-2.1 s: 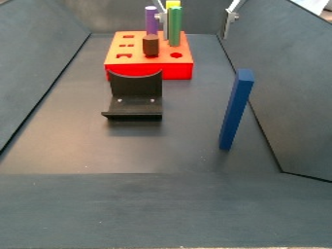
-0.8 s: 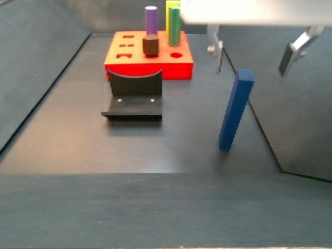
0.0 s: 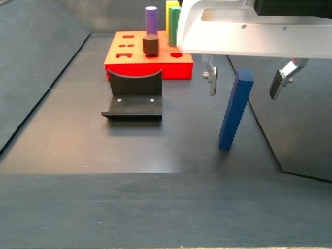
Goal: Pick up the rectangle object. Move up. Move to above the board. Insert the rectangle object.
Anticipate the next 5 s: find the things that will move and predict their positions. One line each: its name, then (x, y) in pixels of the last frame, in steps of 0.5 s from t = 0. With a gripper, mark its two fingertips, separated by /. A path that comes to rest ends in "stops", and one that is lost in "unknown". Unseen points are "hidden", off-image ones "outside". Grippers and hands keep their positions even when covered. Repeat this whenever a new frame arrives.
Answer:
blue rectangular block: (236, 109) (241, 108) (248, 98) (258, 85) (267, 71) (280, 53) (273, 34) (238, 20) hidden hidden hidden
gripper: (215, 93)/(268, 96) (233, 91)/(257, 93) (235, 91)/(259, 92) (238, 79)/(264, 81) (248, 58)/(275, 60) (282, 12)/(314, 16) outside outside outside outside outside

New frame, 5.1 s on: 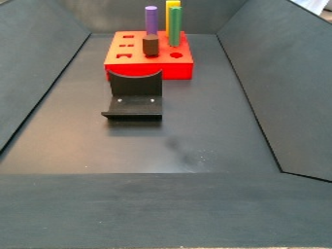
blue rectangular block: hidden hidden hidden hidden hidden hidden (128, 2) (129, 3) (128, 7) (127, 12) (126, 15)

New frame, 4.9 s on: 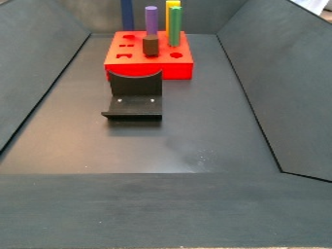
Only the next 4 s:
gripper: outside outside outside outside outside outside outside/(128, 2) (129, 9)/(128, 12) (129, 12)/(128, 16)

